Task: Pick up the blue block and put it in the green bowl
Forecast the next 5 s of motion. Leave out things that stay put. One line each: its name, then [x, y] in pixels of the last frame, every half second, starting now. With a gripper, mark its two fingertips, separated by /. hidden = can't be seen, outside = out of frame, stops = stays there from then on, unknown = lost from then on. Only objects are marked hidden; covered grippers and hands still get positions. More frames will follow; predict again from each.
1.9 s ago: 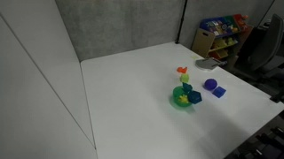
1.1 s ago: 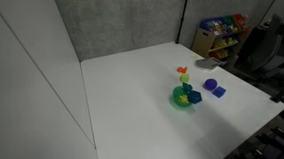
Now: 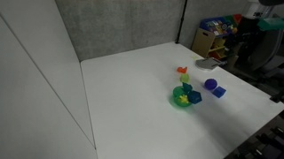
blue block: [219, 92] [219, 92] [219, 92] [219, 92] [219, 92] [219, 92] [219, 92] [219, 92] [218, 90] [213, 85] [204, 80]
purple ball: [211, 84] [211, 84] [211, 84] [211, 84] [211, 84] [211, 84] [211, 84] [211, 84] [210, 84] [207, 82] [205, 79]
gripper: [240, 53]/[227, 56] [233, 58]/[220, 59] [234, 60]/[221, 62] [233, 75]/[220, 77] [231, 82]/[220, 86] [230, 85]/[220, 90] [227, 87]/[217, 91] [224, 88]/[215, 92] [220, 90]/[215, 92] [216, 82]/[210, 84] [209, 74]/[203, 77]

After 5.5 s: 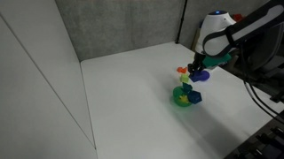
blue block: [195, 76] [187, 79] [185, 85] [185, 89] stops
gripper: [199, 74]/[193, 76] [189, 76]/[183, 78] [187, 81]/[181, 84] [188, 85]/[182, 88] [187, 88]/[182, 90] [191, 86]/[180, 90] [192, 83]/[181, 88] [200, 73]/[188, 78] [217, 63]/[205, 67] [243, 47]/[230, 51] [271, 33]/[258, 38]

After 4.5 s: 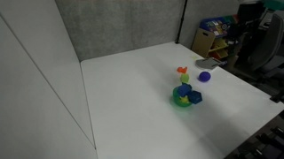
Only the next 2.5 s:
gripper: [245, 46]/[231, 50] [273, 33]/[260, 37] outside outside outside/[278, 43] outside/[278, 43]

